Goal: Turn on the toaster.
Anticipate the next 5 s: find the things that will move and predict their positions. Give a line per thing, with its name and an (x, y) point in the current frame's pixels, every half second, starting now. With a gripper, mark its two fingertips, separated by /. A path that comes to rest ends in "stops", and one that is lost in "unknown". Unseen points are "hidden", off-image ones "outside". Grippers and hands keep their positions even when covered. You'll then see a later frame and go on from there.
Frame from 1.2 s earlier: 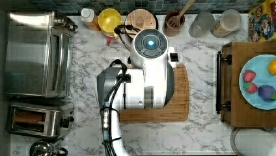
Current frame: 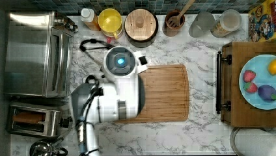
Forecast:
gripper: (118, 77)/(115, 76) (90, 92)/(85, 91) (79, 106)/(75, 106) (80, 118)/(75, 118) (76, 124)/(72, 124) (69, 123)/(65, 123) (68, 123)/(64, 123) (65, 126)/(61, 126) (69, 126)/(66, 125) (70, 123)/(67, 122) (71, 121)/(67, 120)

